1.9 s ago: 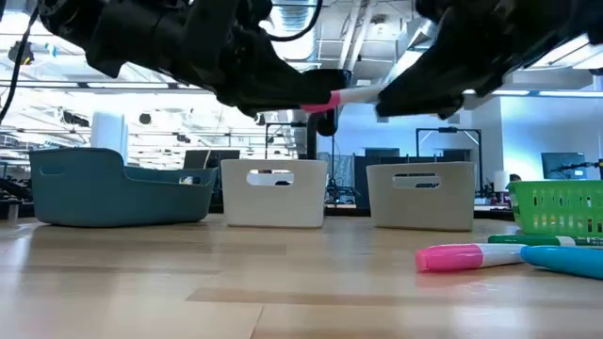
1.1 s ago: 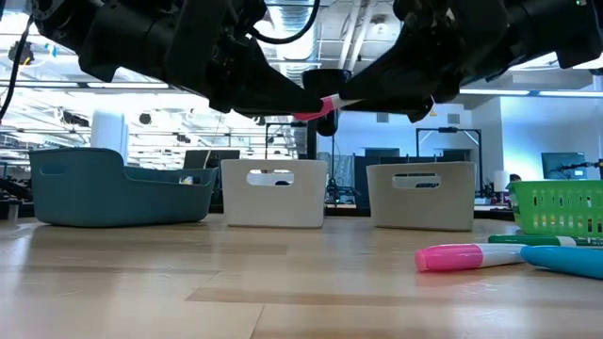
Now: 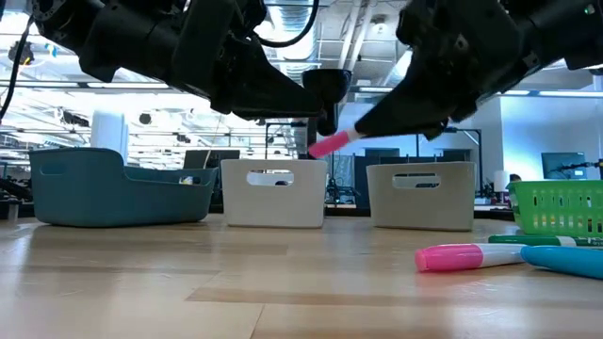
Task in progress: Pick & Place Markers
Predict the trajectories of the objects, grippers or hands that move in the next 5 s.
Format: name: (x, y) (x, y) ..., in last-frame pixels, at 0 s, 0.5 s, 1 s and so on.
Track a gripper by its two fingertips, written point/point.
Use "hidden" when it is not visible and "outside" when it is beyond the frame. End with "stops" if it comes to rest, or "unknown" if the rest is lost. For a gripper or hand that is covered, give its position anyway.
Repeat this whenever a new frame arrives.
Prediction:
pink-capped white marker: (352, 135) (466, 98) (562, 138) hidden hidden hidden hidden hidden hidden hidden hidden
teal marker: hidden hidden hidden hidden hidden hidden hidden hidden hidden (459, 99) (334, 96)
dark green Expo marker: (549, 242) (549, 242) (549, 242) (549, 242) (549, 242) (549, 242) (549, 242) (546, 242) (531, 240) (509, 238) (481, 235)
robot's left gripper: (320, 109)/(320, 106) (319, 111)/(320, 107) (320, 114)/(322, 110) (320, 114)/(322, 110) (321, 114)/(322, 110) (321, 114)/(323, 109) (320, 115)/(322, 110) (320, 114)/(322, 110) (314, 78)/(315, 71) (288, 59)/(287, 50) (284, 58)/(282, 49)
robot's right gripper: (355, 130)/(355, 132) (462, 91)/(460, 95) (566, 133)/(565, 135) (565, 169)/(567, 171) (543, 161)/(549, 168) outside outside outside outside (423, 91)/(428, 96) (300, 120)/(305, 124)

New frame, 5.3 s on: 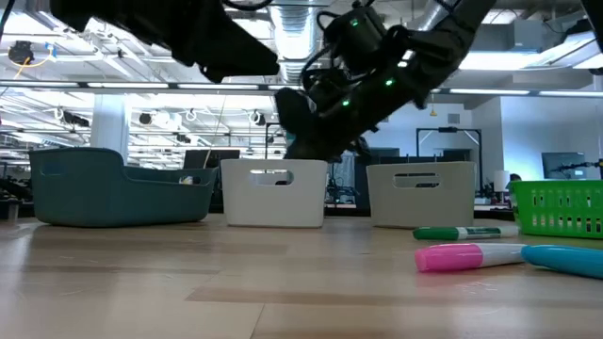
dark green Expo marker: (466, 233) (447, 231) (429, 229) (423, 228) (423, 228) (423, 228) (423, 228) (423, 228) (423, 228) (432, 214) (440, 173)
robot's left gripper: (279, 67)/(276, 59) (274, 75)/(272, 68) (276, 69)/(273, 59) (339, 96)/(339, 84) (394, 166)/(404, 165) (388, 186)/(395, 188) (391, 130)/(403, 127) (395, 169)/(407, 168) (381, 217)/(393, 222) (387, 228)/(389, 229) (395, 168)/(397, 168)
robot's right gripper: (286, 161)/(291, 164) (276, 170)/(288, 175) (298, 77)/(308, 86) outside outside (528, 114)/(527, 119) (486, 116)/(484, 121) (478, 121)/(477, 126) stops

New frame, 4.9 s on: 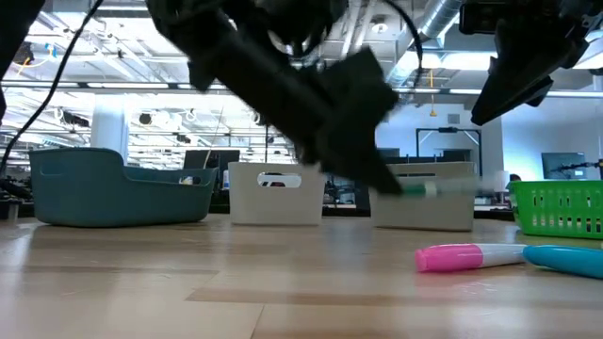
dark green Expo marker: (447, 186) (415, 119) (411, 142) (384, 130) (371, 143) (373, 145) (377, 143) (382, 140) (445, 143) (444, 166) (435, 183)
robot's left gripper: (396, 200)/(398, 200) (379, 119)/(381, 119) (379, 146)/(381, 146) (343, 136)/(344, 136) (321, 139)/(322, 138) (329, 125)/(329, 125) (327, 129)/(329, 129) (328, 127)/(331, 127) (332, 123)/(336, 122) (335, 119)/(340, 118) (336, 118)/(341, 117)
robot's right gripper: (474, 118)/(473, 123) (467, 108)/(466, 114) (454, 117)/(454, 122) (390, 140)/(390, 137) (366, 136)/(363, 126) (363, 153)/(364, 144) (365, 148)/(365, 147) (368, 148)/(368, 147) (429, 141)/(430, 139) (429, 176)/(430, 173) (425, 192)/(428, 186)

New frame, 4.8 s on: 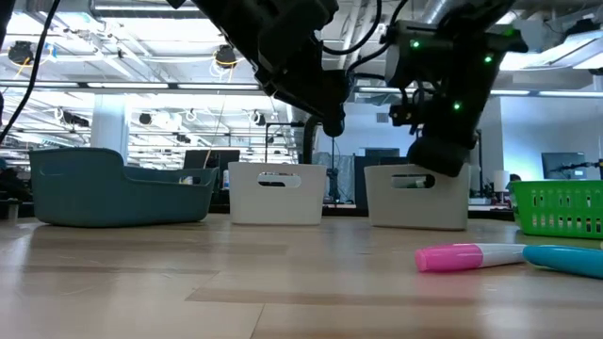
lime green marker: hidden hidden hidden hidden hidden (594, 243) (579, 209) (528, 248) (510, 245) (493, 232) (448, 126)
light grey plastic bin: (417, 196) (417, 196) (450, 196) stops
robot's left gripper: (336, 118)/(341, 117) (339, 118)/(343, 116) (339, 104)/(339, 95) (318, 149)/(318, 145) (319, 149)/(321, 145) (321, 147)/(322, 143) (323, 145)/(324, 140) (326, 142)/(327, 137) (304, 171)/(304, 169) (311, 164)/(312, 161) (313, 163)/(313, 159)
robot's right gripper: (428, 189)/(430, 186) (448, 184)/(450, 178) (530, 146)/(520, 143) outside outside outside outside/(595, 220) (460, 105)/(459, 106) (561, 249)/(530, 239) (541, 263)/(536, 261) (447, 123)/(445, 122)

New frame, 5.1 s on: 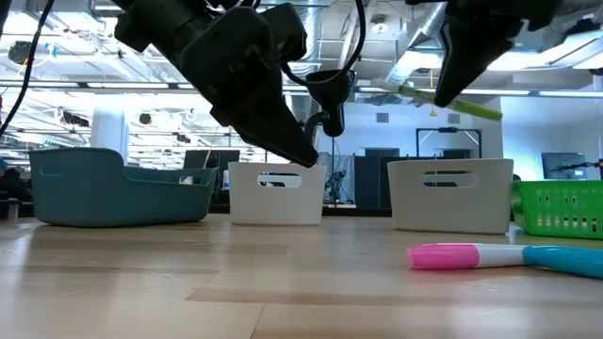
lime green marker: (437, 100) (436, 125) hidden hidden hidden hidden hidden hidden hidden hidden hidden
robot's left gripper: (313, 162)/(314, 159) (316, 160)/(316, 156) (316, 159)/(317, 155) (317, 159)/(317, 155) (318, 157)/(318, 152) (328, 122)/(323, 109) (333, 126)/(331, 116) (337, 131)/(336, 122) stops
robot's right gripper: (438, 108)/(437, 108) (434, 141)/(434, 140) (453, 196)/(453, 193) (453, 188)/(450, 182) (482, 139)/(480, 136) (518, 96)/(512, 106) outside outside outside outside (462, 139)/(463, 140)

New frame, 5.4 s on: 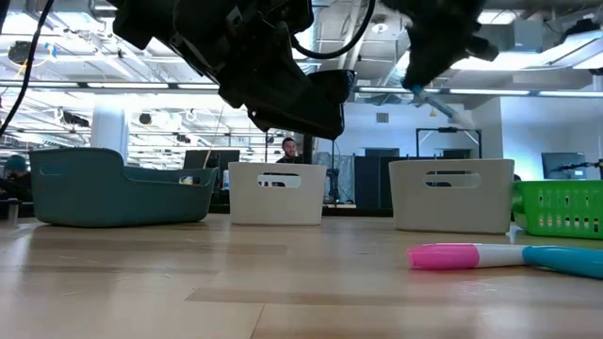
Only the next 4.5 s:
light blue and white marker: (441, 106) (449, 163) hidden hidden hidden hidden hidden hidden hidden hidden
turquoise blue marker: (570, 261) (570, 261) (570, 261) (570, 261) (571, 261) (572, 262) (572, 262) (576, 234) (582, 187) (588, 140)
robot's right gripper: (406, 88)/(410, 90) (421, 152)/(425, 152) (414, 185)/(420, 184) (402, 124)/(410, 128) (478, 89)/(479, 100) outside/(591, 209) outside (599, 298)/(594, 296) (549, 168)/(548, 168) outside

